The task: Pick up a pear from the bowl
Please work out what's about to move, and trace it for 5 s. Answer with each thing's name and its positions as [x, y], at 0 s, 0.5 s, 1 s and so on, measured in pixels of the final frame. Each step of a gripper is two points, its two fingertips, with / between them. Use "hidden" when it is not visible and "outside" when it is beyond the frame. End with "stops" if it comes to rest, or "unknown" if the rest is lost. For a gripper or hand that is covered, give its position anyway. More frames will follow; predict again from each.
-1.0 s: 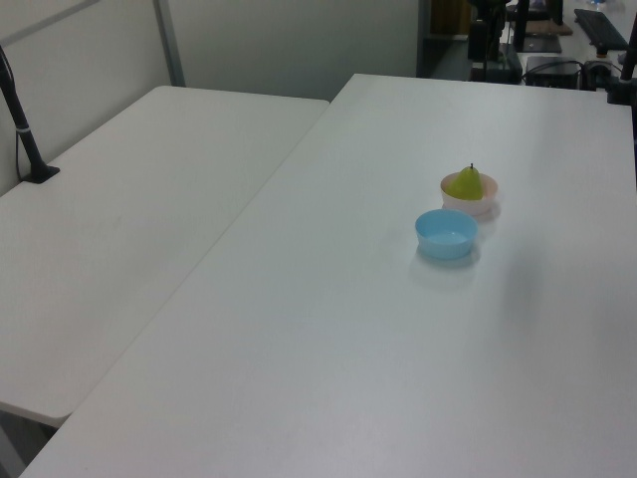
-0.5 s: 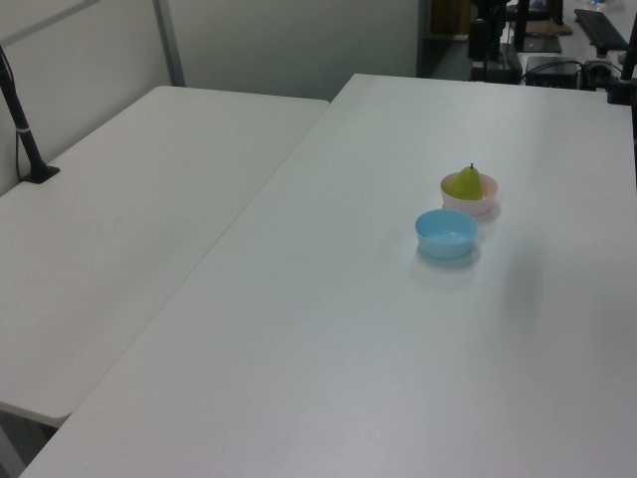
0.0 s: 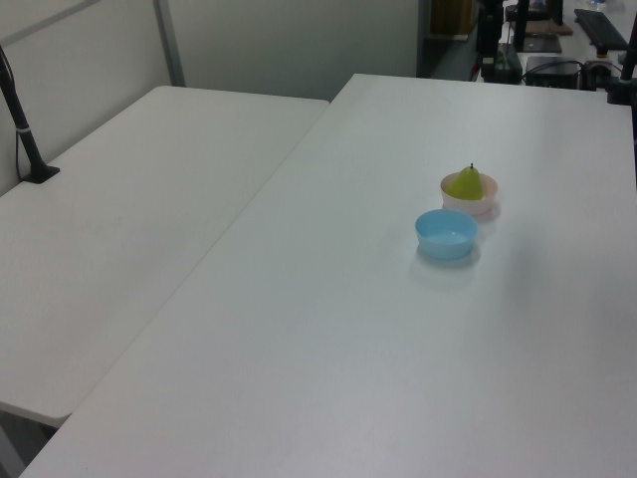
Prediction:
green pear: [465, 187] [465, 187] [465, 187] [465, 187] [465, 187] [464, 187] [465, 185] [469, 169] [470, 137] [460, 123] [452, 141]
gripper: [492, 57]/[488, 76] [499, 73]/[506, 90] [492, 110]/[499, 129] [483, 144]/[488, 164] [471, 168]/[474, 186] [466, 178]/[469, 196] [465, 183]/[467, 197] [473, 166]/[475, 180] [470, 127]/[470, 141] [464, 118]/[462, 131] [457, 136]/[453, 150]

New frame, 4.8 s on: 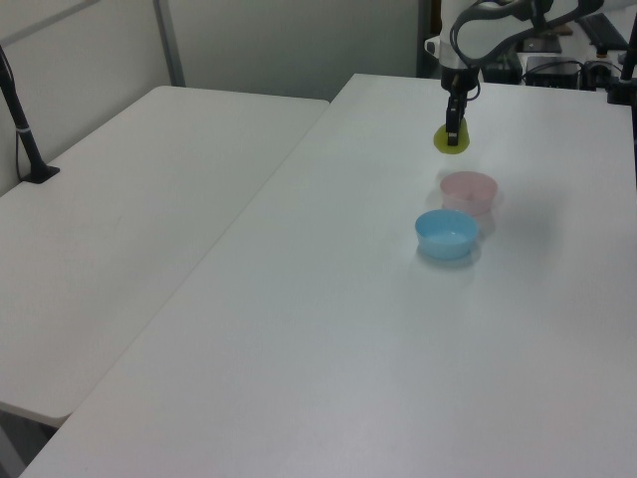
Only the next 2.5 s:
green pear: [452, 136] [453, 150] stops
gripper: [457, 131]/[453, 145] [459, 147]/[455, 160] [458, 138]/[452, 157] [451, 110]/[442, 130] [448, 102]/[435, 123] [466, 84]/[452, 106]

